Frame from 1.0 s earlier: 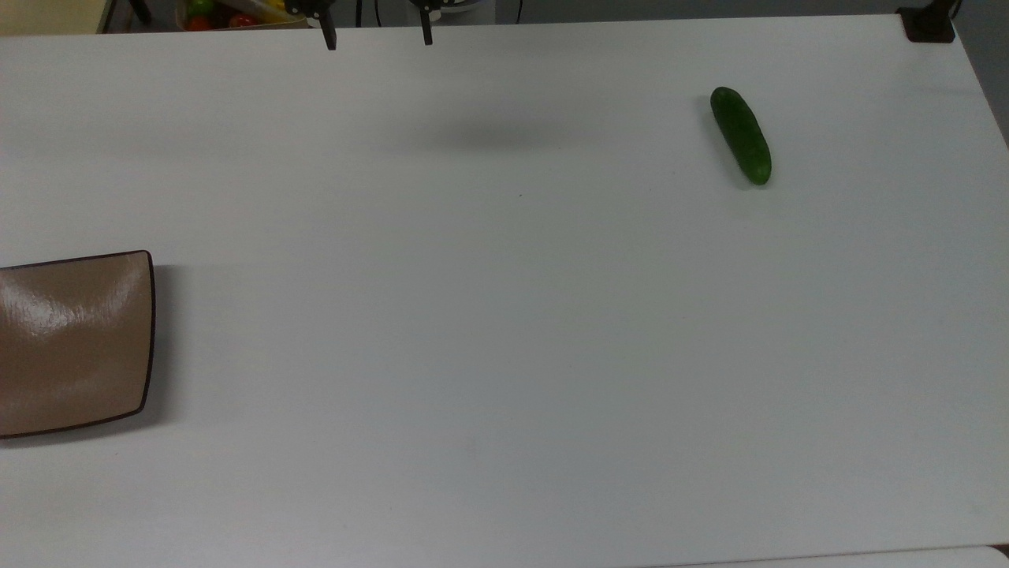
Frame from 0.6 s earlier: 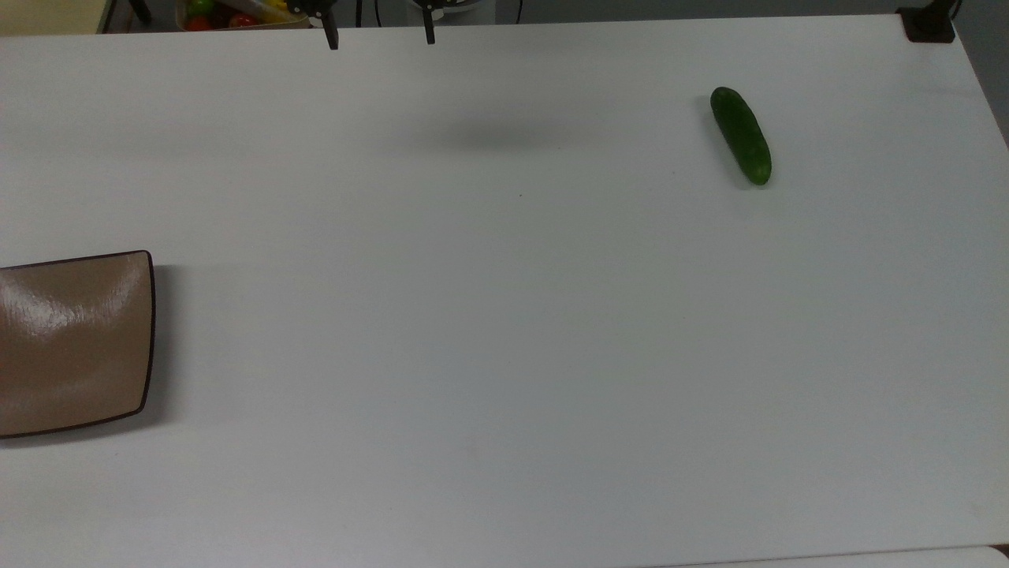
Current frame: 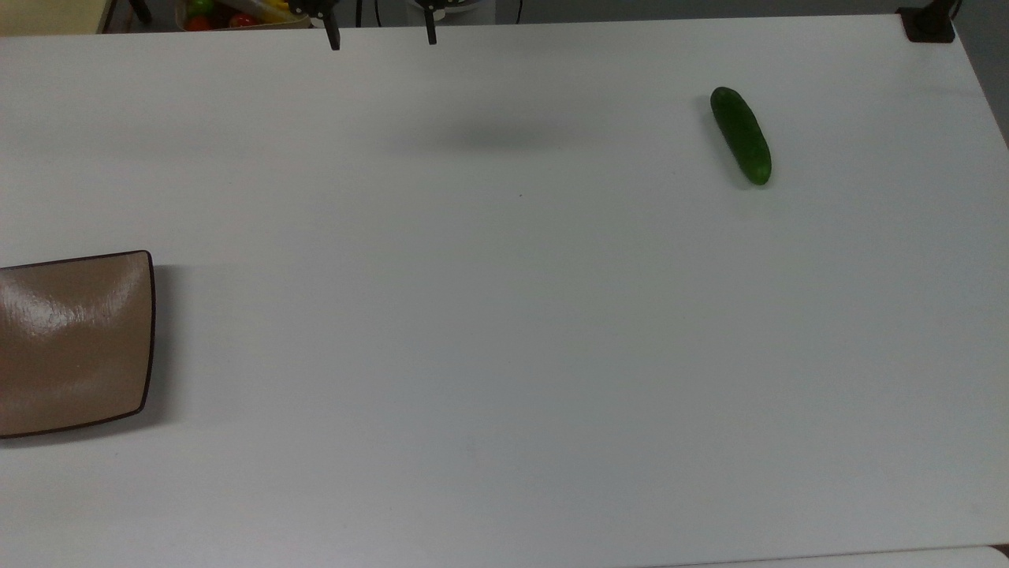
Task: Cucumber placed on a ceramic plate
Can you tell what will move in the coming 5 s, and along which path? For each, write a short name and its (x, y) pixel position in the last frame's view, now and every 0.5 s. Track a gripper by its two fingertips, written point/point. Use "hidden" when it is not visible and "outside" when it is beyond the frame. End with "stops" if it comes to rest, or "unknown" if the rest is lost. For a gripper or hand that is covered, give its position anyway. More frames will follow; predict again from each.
green cucumber: (741, 136) (741, 136) (741, 136) (741, 136) (741, 136) (741, 136) (740, 136) (733, 137) (725, 135) (665, 67) (547, 28)
gripper: (341, 43)/(428, 37) (395, 43)/(480, 33) (568, 18)/(650, 7) (686, 46)/(760, 34) (725, 94)/(790, 83) (713, 143)/(772, 139) (711, 148)/(767, 144) (722, 152)/(751, 150) (715, 150)/(746, 149) (660, 78)/(698, 79) (517, 20)/(558, 16)

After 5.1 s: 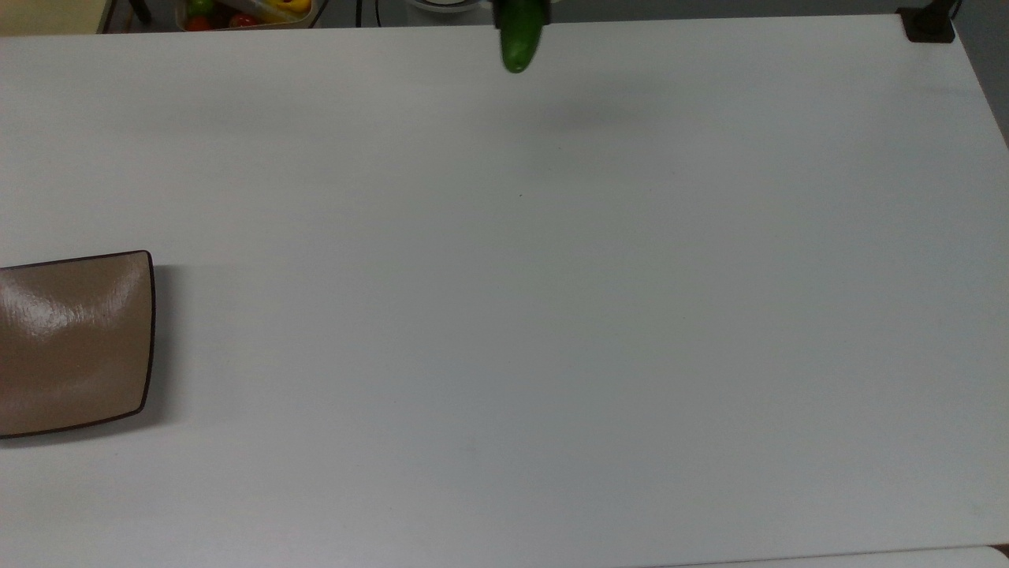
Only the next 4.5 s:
green cucumber: (522, 22) (391, 46) (228, 133) (112, 228) (57, 306) (57, 337) (73, 357) (60, 358) (68, 357) (58, 358)
gripper: (494, 23)/(536, 19) (380, 44)/(421, 38) (206, 141)/(251, 137) (85, 254)/(132, 257) (35, 316)/(81, 322) (20, 340)/(72, 346) outside/(60, 321) outside/(74, 140) outside outside

